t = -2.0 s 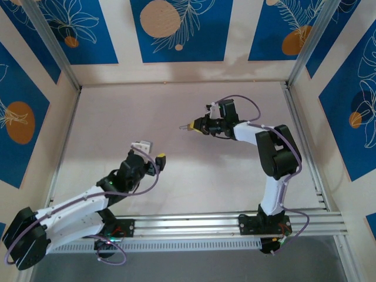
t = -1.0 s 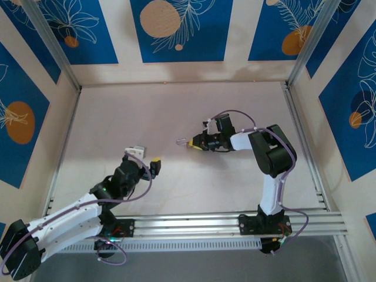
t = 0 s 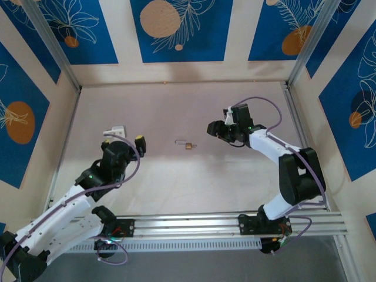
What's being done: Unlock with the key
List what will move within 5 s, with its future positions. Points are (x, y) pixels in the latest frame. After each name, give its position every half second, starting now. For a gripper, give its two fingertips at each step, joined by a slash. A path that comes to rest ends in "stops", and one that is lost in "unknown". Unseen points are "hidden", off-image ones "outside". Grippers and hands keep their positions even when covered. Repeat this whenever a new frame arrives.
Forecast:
small blue padlock: hidden (237, 136) (237, 136) (237, 136) (235, 137) (233, 137) (216, 146) (181, 168) (177, 178) hidden (177, 174)
robot's left gripper: (116, 139)/(138, 137) (129, 112)/(153, 114) (136, 120)/(158, 122) (137, 119)/(159, 121) (138, 120)/(160, 122) (138, 120)/(160, 123) (137, 120)/(158, 122) (122, 118)/(145, 117) (122, 118)/(145, 118) stops
robot's right gripper: (208, 130)/(216, 133) (232, 128)/(244, 131) (232, 132)/(243, 134) (234, 135)/(241, 136) (235, 136)/(242, 137) (234, 137)/(240, 138) (218, 136)/(222, 136) (177, 171)/(181, 168) (176, 177)/(182, 170) (183, 176)/(189, 169) (184, 173)/(191, 166)

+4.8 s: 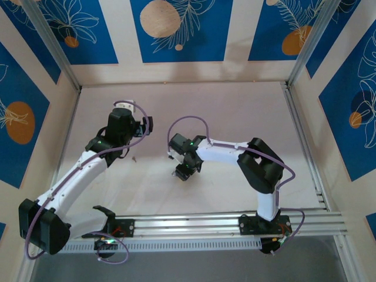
small silver key: (134, 159) hidden hidden hidden hidden (136, 161) hidden hidden hidden hidden (201, 170)
robot's left gripper: (124, 119)/(147, 118) (123, 132)/(138, 129) (128, 152)/(136, 149) (131, 158)/(136, 156) (132, 157)/(135, 156) (132, 156)/(136, 154) (132, 160)/(137, 159) (134, 158)/(135, 158) (138, 158)/(139, 158) (187, 156)/(188, 156) (195, 163)/(206, 165)
robot's right gripper: (183, 176)/(190, 169) (189, 159)/(197, 154) (192, 159)/(199, 155) (192, 158)/(199, 154) (192, 158)/(199, 154) (192, 158)/(199, 154) (192, 157)/(200, 153) (193, 157)/(200, 153) (193, 157)/(200, 153) (220, 155)/(228, 155) (226, 157)/(233, 158)

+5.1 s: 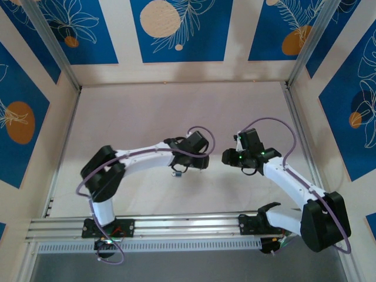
robot's left gripper: (192, 160)/(204, 162) (144, 127)/(159, 127) (143, 131)/(157, 131) (143, 129)/(157, 129) (143, 129)/(157, 129) (143, 129)/(157, 130) (144, 130)/(158, 130) (144, 130)/(158, 130) (144, 130)/(158, 130) (139, 129)/(155, 129) (139, 129)/(155, 129)
robot's right gripper: (224, 158)/(232, 159) (199, 166)/(203, 165) (201, 172)/(204, 172) (201, 168)/(202, 168) (200, 171)/(202, 170) (200, 165)/(200, 165) (199, 169)/(199, 169) (201, 177)/(202, 177) (201, 170)/(205, 169) (195, 168)/(201, 166) (195, 169)/(201, 168)

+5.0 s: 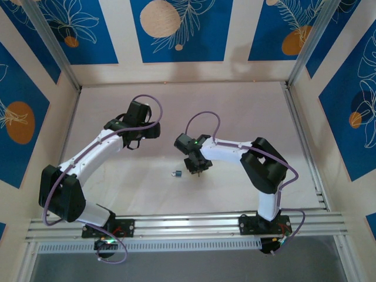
small silver key: (199, 173) (199, 173) hidden hidden hidden hidden (206, 152) stops
robot's left gripper: (139, 129)/(155, 129) (139, 129)/(155, 129) (142, 129)/(157, 130) (153, 132)/(164, 135) (187, 141)/(197, 154) (201, 146)/(208, 159) (202, 150)/(206, 157) (204, 153)/(207, 158) stops
robot's right gripper: (196, 169)/(201, 168) (198, 168)/(199, 167) (198, 161)/(198, 161) (205, 149)/(206, 149) (208, 140)/(209, 140) (207, 143)/(208, 143) (208, 145)/(208, 145) stops

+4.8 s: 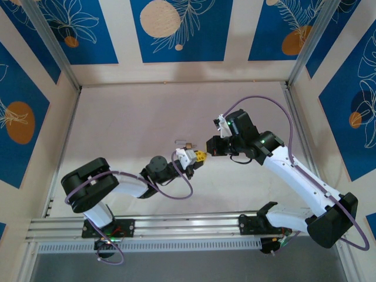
small silver key: (206, 153) (205, 153) (204, 153) (205, 154) (205, 154) (205, 154) (204, 155) (204, 155) (205, 155) (204, 152) (197, 142)
robot's left gripper: (206, 155)/(206, 155) (205, 153)/(208, 159) (204, 154)/(207, 159) (204, 155)/(206, 157) (205, 156)/(205, 156) (203, 156)/(203, 156) (202, 156)/(204, 159) (203, 156)/(205, 160) (204, 157)/(205, 158) (203, 152)/(203, 152) (193, 141)/(193, 141)
robot's right gripper: (207, 147)/(207, 147) (207, 146)/(207, 146) (206, 146)/(206, 146) (206, 148)/(206, 148) (206, 148)/(206, 148) (207, 149)/(208, 149) (206, 150)/(207, 150) (205, 150)/(205, 150) (205, 150)/(205, 150) (207, 149)/(208, 149) (213, 142)/(219, 145)

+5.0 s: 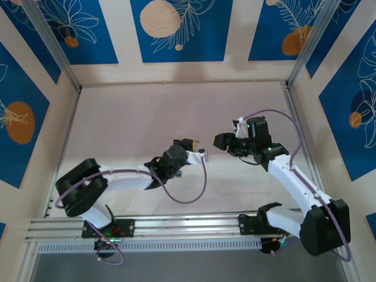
small silver key: (197, 142) (209, 147) (210, 146) (209, 144) (209, 142) (209, 142) (210, 142) (211, 145) (212, 148) (213, 150) (214, 151)
robot's left gripper: (193, 141)/(193, 141) (204, 144)/(204, 144) (206, 143)/(205, 143) (205, 140)/(205, 140) (205, 139)/(205, 139) (205, 139)/(205, 139) (206, 138)/(204, 143) (186, 136)/(188, 146) (176, 146)/(181, 160) (176, 165)/(178, 178) (180, 164)/(182, 177)
robot's right gripper: (213, 142)/(219, 145) (211, 141)/(216, 146) (211, 141)/(212, 145) (210, 140)/(210, 142) (210, 140)/(210, 141) (209, 139)/(209, 140) (211, 139)/(211, 139) (213, 139)/(214, 139) (214, 148)/(215, 148) (216, 149)/(216, 149) (217, 151)/(217, 151)

